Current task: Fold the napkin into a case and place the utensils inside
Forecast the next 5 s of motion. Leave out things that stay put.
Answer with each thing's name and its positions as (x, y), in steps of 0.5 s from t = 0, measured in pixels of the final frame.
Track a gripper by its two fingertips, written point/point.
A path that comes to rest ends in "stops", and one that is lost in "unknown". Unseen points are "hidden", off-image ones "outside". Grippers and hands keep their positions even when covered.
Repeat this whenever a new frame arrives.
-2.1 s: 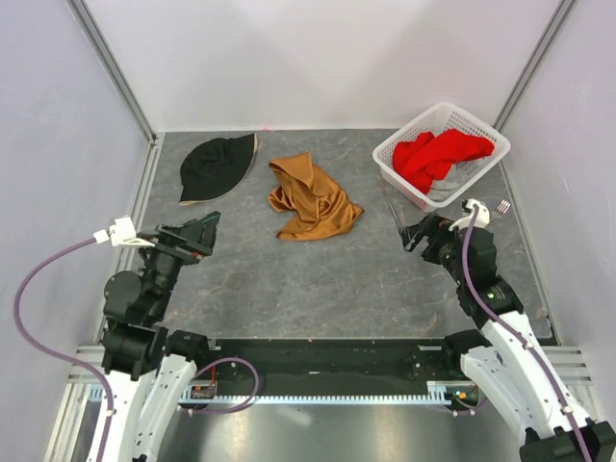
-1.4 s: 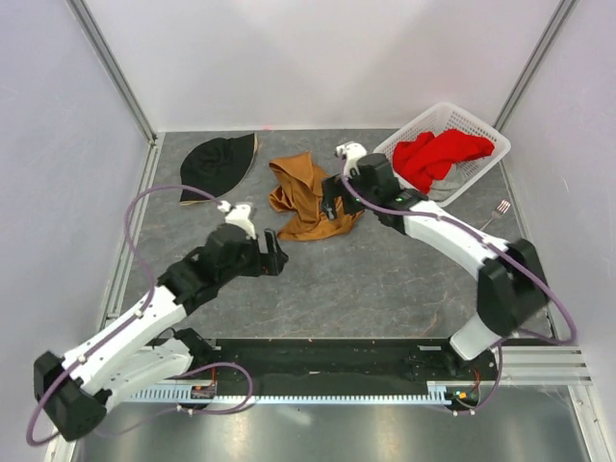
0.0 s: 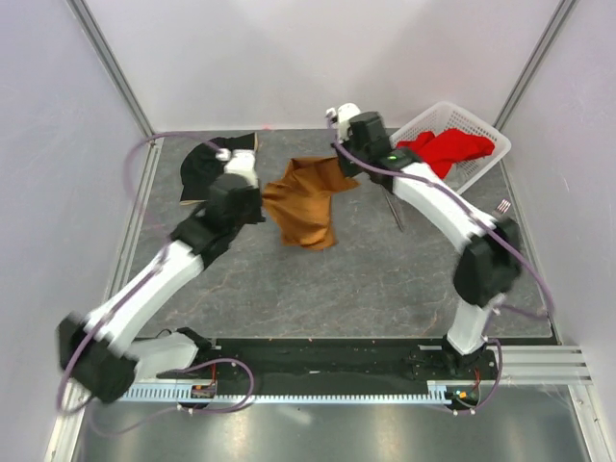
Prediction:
orange cloth napkin: (307, 199) (309, 253) (308, 281) (296, 236) (291, 225) (291, 234) (292, 273) (295, 279) (294, 279) (290, 277) (288, 274)
robot's left gripper: (260, 200)/(260, 200) (171, 225)/(171, 225) (239, 197)/(239, 197) (196, 219)/(207, 211) (279, 242)/(286, 240) (302, 283)/(307, 282) (301, 335)/(311, 335) (272, 258)/(289, 251) (267, 238)/(285, 234) (263, 235)/(277, 232) (273, 248)/(285, 245)
robot's right gripper: (340, 163)/(340, 163) (440, 166)/(440, 166) (357, 167)/(357, 167) (324, 176)/(346, 176) (342, 218)/(354, 217) (342, 245)/(349, 244) (345, 261)/(368, 256) (302, 205)/(324, 203) (297, 199)/(306, 198) (261, 178)/(261, 178) (278, 185)/(297, 192)

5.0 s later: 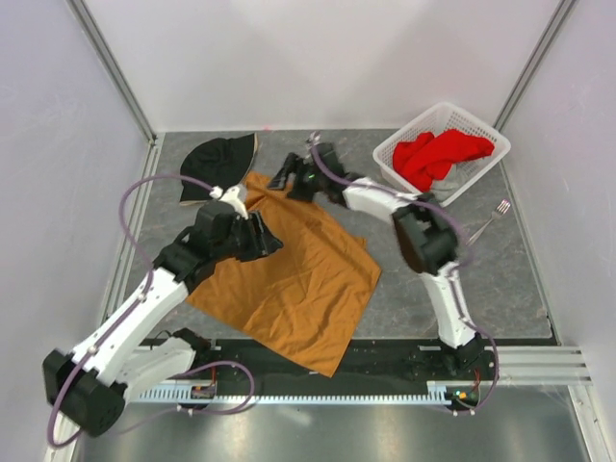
orange cloth napkin: (288, 274) (285, 269) (285, 269) (285, 269) (289, 266) (296, 257) (304, 243) (309, 242) (310, 245) (310, 245) (320, 240)
robot's left gripper: (269, 246)/(282, 243) (303, 284)/(311, 282) (308, 295)/(316, 293) (311, 297)/(318, 295) (301, 293)/(309, 292) (260, 259)/(270, 253) (254, 265)/(264, 258) (263, 278)/(270, 272) (261, 254)/(273, 246) (273, 269)/(282, 263) (277, 260)/(287, 254)
robot's right gripper: (270, 186)/(287, 193) (349, 220)/(360, 219) (358, 236)/(365, 235) (361, 241)/(367, 240) (389, 225)/(389, 225) (378, 187)/(378, 187) (378, 165)/(378, 165) (377, 154)/(378, 153) (356, 191)/(386, 188) (368, 267)/(377, 267) (389, 255)/(412, 257)

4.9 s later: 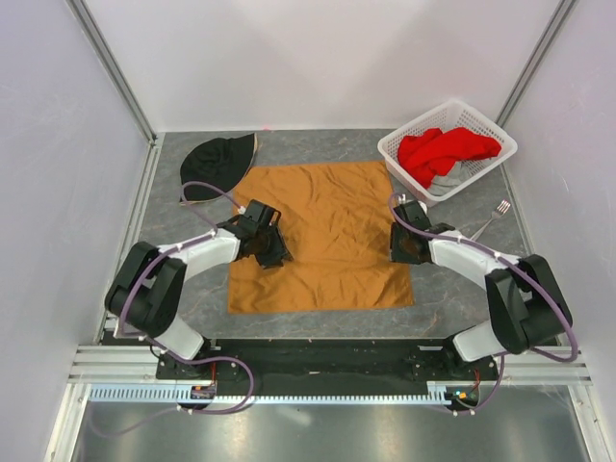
orange cloth napkin: (320, 240) (320, 240) (320, 240) (320, 240) (320, 239) (320, 237) (320, 237) (320, 236) (320, 228) (329, 267) (313, 274)
robot's left gripper: (282, 262)/(292, 257) (241, 297)/(252, 289) (225, 311)/(234, 301) (226, 314)/(233, 306) (233, 304)/(233, 303) (237, 300)/(237, 299) (239, 298)/(239, 298) (240, 294)/(241, 294) (228, 251)/(228, 251) (147, 243)/(147, 243) (214, 180)/(214, 179)
robot's right gripper: (392, 258)/(402, 259) (390, 245)/(420, 251) (391, 268)/(419, 276) (394, 278)/(419, 289) (406, 289)/(416, 295) (406, 295)/(416, 301) (406, 300)/(415, 305) (407, 299)/(407, 299) (415, 239)/(415, 239) (482, 237)/(482, 237) (385, 176)/(385, 176)

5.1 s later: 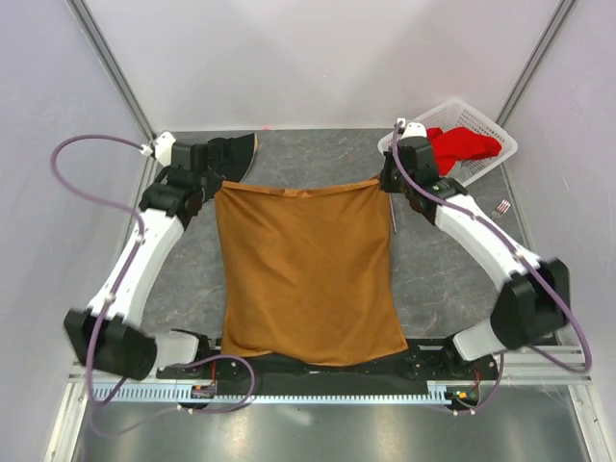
orange cloth napkin: (308, 275) (302, 247) (303, 259) (303, 267) (302, 255) (301, 239) stops
robot's left gripper: (214, 180)/(214, 180) (225, 185)/(225, 185) (206, 227)/(206, 227) (213, 285)/(213, 284) (222, 277)/(222, 277) (214, 247)/(214, 247) (213, 274)/(214, 274) (215, 278)/(215, 278) (214, 280)/(214, 280) (216, 288)/(216, 288) (215, 288)/(216, 288)
robot's right gripper: (381, 176)/(381, 176) (367, 172)/(367, 172) (380, 210)/(380, 210) (385, 257)/(385, 257) (377, 254)/(377, 254) (381, 233)/(381, 233) (384, 248)/(384, 248) (386, 253)/(386, 253) (387, 252)/(387, 252) (387, 263)/(387, 263) (387, 263)/(387, 263)

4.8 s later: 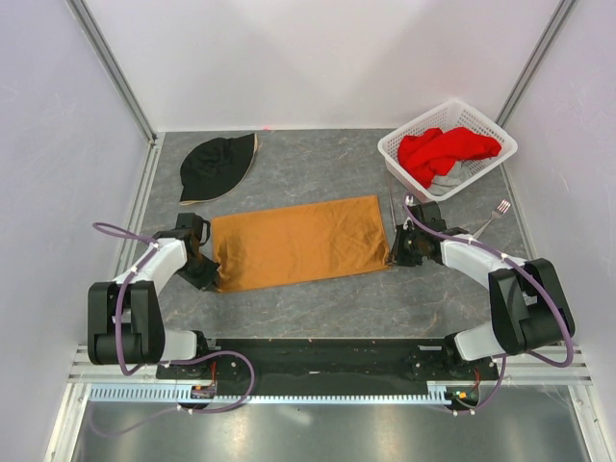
robot's left gripper: (216, 288)/(216, 288) (212, 291)/(219, 280) (223, 265)/(225, 261) (225, 266)/(230, 260) (236, 236)/(236, 235) (233, 224)/(233, 224) (227, 224)/(227, 224) (233, 212)/(239, 208) (326, 250)/(343, 251) (390, 263)/(410, 270) (387, 273)/(402, 280)
robot's right gripper: (387, 262)/(387, 262) (387, 264)/(390, 264) (380, 247)/(385, 248) (381, 266)/(383, 267) (378, 234)/(390, 236) (377, 217)/(380, 218) (377, 215)/(380, 215) (371, 210)/(391, 213) (421, 222)/(449, 236) (450, 233)/(477, 253) (447, 236)/(473, 257)

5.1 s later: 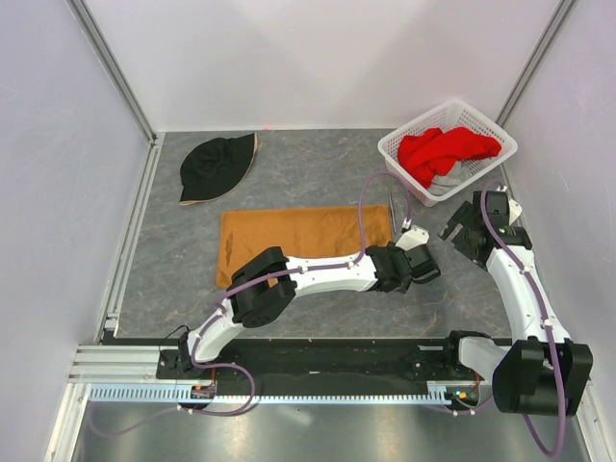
orange cloth napkin: (307, 246) (306, 245) (299, 245) (295, 246) (297, 248) (303, 251) (312, 254) (329, 260) (331, 272) (316, 271) (307, 275)
robot's left gripper: (387, 274)/(401, 280) (387, 273)/(393, 276) (375, 273)/(375, 273) (372, 268)/(372, 268) (374, 270)/(374, 270) (348, 257)/(352, 257) (324, 246)/(324, 246) (338, 259)/(338, 259) (355, 276)/(355, 276) (302, 276)/(302, 276) (292, 279)/(292, 279)
robot's right gripper: (445, 238)/(471, 258) (436, 241)/(462, 259) (406, 242)/(428, 257) (374, 247)/(390, 259) (375, 248)/(380, 252) (379, 253)/(379, 253) (392, 250)/(392, 250) (410, 249)/(410, 249) (383, 237)/(383, 237) (322, 252)/(322, 252) (300, 250)/(300, 250)

